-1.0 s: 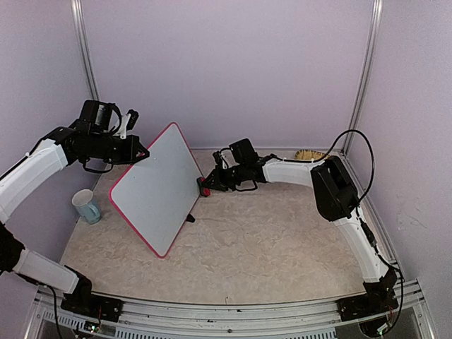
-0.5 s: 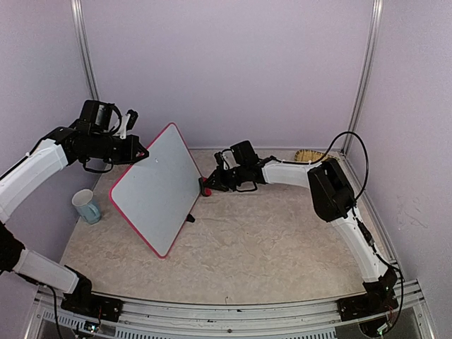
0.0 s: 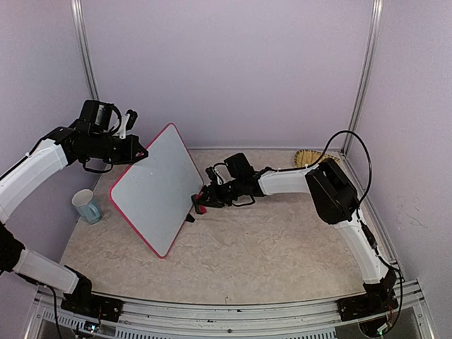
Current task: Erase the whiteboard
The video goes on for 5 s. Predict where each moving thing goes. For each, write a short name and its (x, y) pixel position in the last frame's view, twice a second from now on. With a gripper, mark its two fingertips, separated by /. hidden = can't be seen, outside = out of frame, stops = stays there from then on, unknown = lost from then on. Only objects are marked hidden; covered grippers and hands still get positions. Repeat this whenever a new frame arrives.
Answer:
pink-framed whiteboard: (158, 189) (159, 187) (161, 186) (162, 184) (167, 177) (170, 172) stops
red and black eraser: (199, 204) (207, 196) (215, 189) (222, 181) (243, 198) (246, 217) (219, 236) (201, 256) stops
robot's left gripper: (146, 154)/(147, 154) (146, 154)/(147, 154) (146, 154)/(147, 154) (150, 149)/(151, 149) (155, 143)/(156, 143) (159, 138)/(161, 137) (159, 138)/(160, 137) (159, 138)/(160, 137) (157, 138)/(163, 136) (154, 138)/(165, 135) (146, 138)/(165, 133)
robot's right gripper: (198, 204)/(200, 204) (192, 212)/(194, 213) (193, 203)/(196, 204) (219, 178)/(222, 177) (241, 200)/(243, 199) (258, 211)/(261, 210) (221, 234)/(224, 231) (206, 250)/(212, 241) (205, 227)/(213, 216) (204, 183)/(212, 172) (208, 191)/(215, 181)

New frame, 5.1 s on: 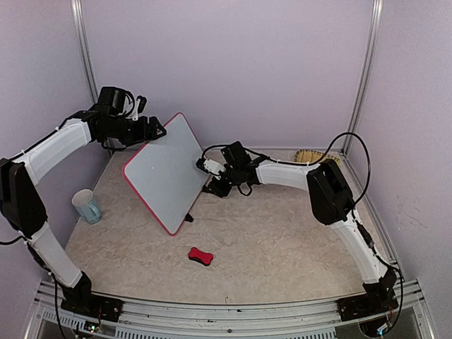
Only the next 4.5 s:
pink-framed whiteboard: (168, 172) (168, 172) (168, 172) (181, 170) (212, 161) (242, 153) (246, 153) stops
robot's left gripper: (146, 137)/(165, 132) (136, 131)/(156, 125) (134, 132)/(154, 125) (131, 130)/(152, 124) (125, 130)/(147, 123) (126, 141)/(148, 134) (126, 143)/(148, 136) (129, 160)/(153, 154) (118, 156)/(144, 151) (113, 155)/(139, 150)
robot's right gripper: (207, 191)/(214, 181) (204, 194)/(208, 186) (205, 192)/(206, 191) (216, 194)/(218, 192) (248, 190)/(250, 189) (266, 192)/(269, 192) (258, 199)/(273, 198) (266, 183)/(294, 178) (310, 156)/(338, 153) (322, 155)/(349, 153)

